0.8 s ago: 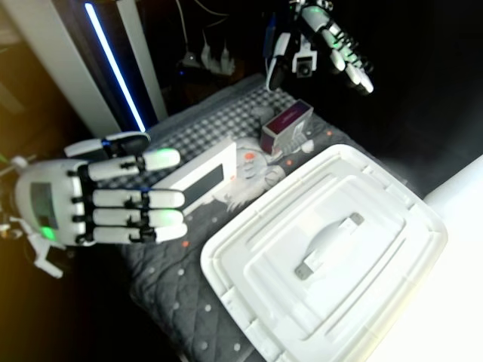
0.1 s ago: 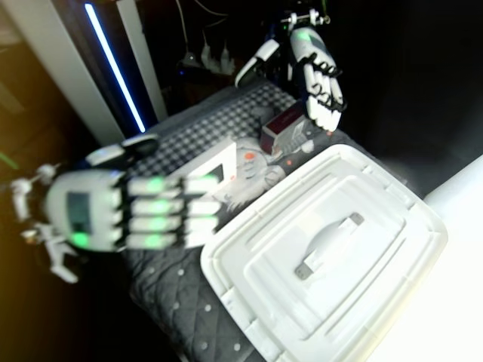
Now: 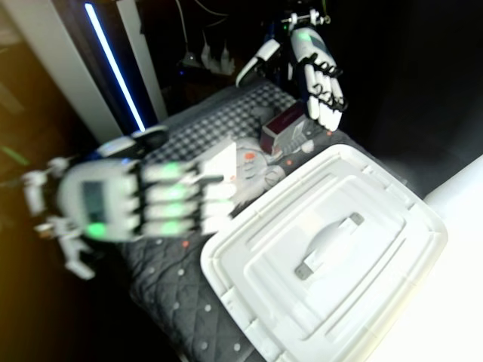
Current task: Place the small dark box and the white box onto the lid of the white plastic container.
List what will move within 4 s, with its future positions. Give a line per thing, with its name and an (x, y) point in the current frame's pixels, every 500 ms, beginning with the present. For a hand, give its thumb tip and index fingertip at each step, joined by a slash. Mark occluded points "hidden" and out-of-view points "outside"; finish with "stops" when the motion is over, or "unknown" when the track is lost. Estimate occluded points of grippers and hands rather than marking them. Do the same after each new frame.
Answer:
white box with dark picture: (195, 180) (197, 179) (199, 179) (198, 177) (200, 173) (224, 195) (261, 237) (268, 252) (268, 257)
small dark box: (287, 127) (287, 127) (287, 127) (283, 125) (286, 122) (316, 150) (361, 200) (372, 214) (374, 217)
left robot hand: (167, 133)/(232, 167) (175, 138)/(241, 174) (182, 151)/(241, 179) (182, 168)/(219, 179) (180, 167)/(213, 177) (203, 183)/(253, 197) (243, 213)/(322, 233) (240, 169)/(321, 167) (231, 132)/(310, 113)
right robot hand: (239, 85)/(315, 118) (241, 99)/(310, 136) (245, 111)/(305, 151) (258, 114)/(287, 146) (270, 108)/(282, 137) (292, 125)/(329, 154) (322, 159)/(403, 189) (307, 131)/(391, 152) (292, 104)/(371, 119)

